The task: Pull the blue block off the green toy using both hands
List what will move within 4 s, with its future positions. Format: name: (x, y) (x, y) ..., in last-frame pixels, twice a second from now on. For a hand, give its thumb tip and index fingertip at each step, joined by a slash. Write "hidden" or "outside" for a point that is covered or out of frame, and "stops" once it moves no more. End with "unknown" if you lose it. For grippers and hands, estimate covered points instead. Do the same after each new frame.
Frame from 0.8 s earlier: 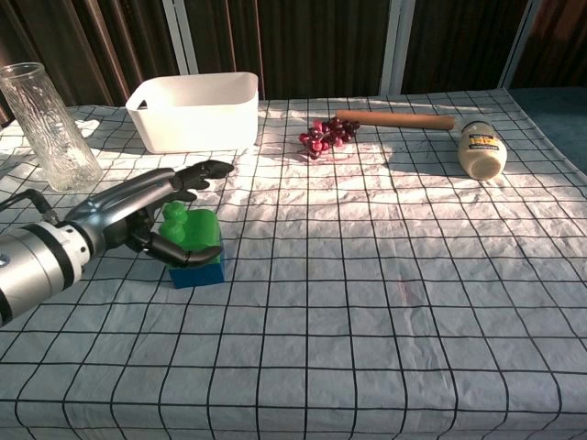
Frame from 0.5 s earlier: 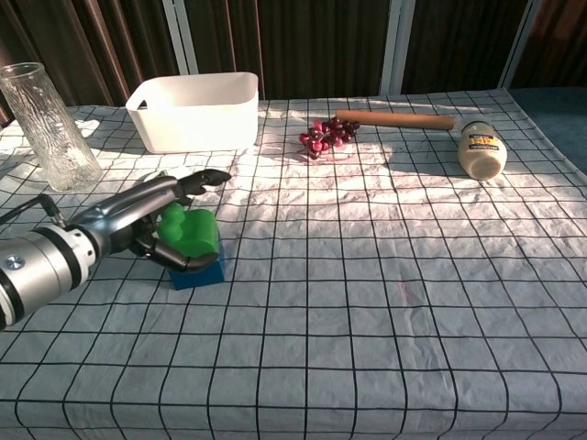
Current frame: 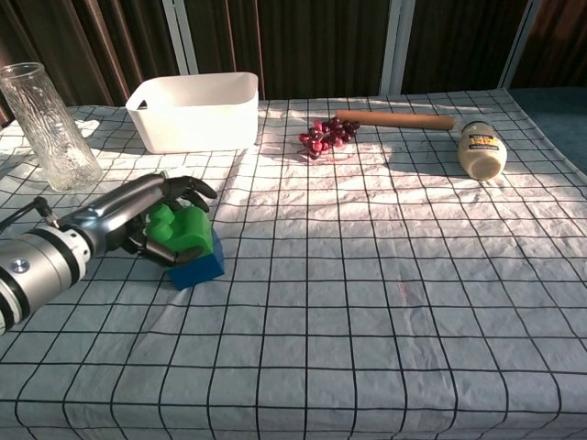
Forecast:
green toy block: (180, 233) (162, 200) (143, 159) (146, 155) (160, 153) (151, 149) (133, 126) (91, 123) (113, 241)
blue toy block: (193, 257) (182, 224) (175, 181) (180, 177) (195, 178) (192, 173) (208, 158) (327, 154) (415, 182)
left robot hand: (202, 250)/(216, 196) (186, 212)/(194, 182) (171, 168)/(182, 130) (174, 164)/(187, 125) (191, 163)/(203, 121) (181, 158)/(196, 115) (165, 131)/(179, 90) (122, 127)/(135, 91) (136, 248)/(147, 222)
right robot hand: outside outside (561, 146)/(489, 55) (318, 164)/(272, 86) (212, 196)/(199, 104) (206, 191)/(206, 116) (225, 178)/(222, 110) (340, 170)/(330, 112) (427, 196)/(409, 147)

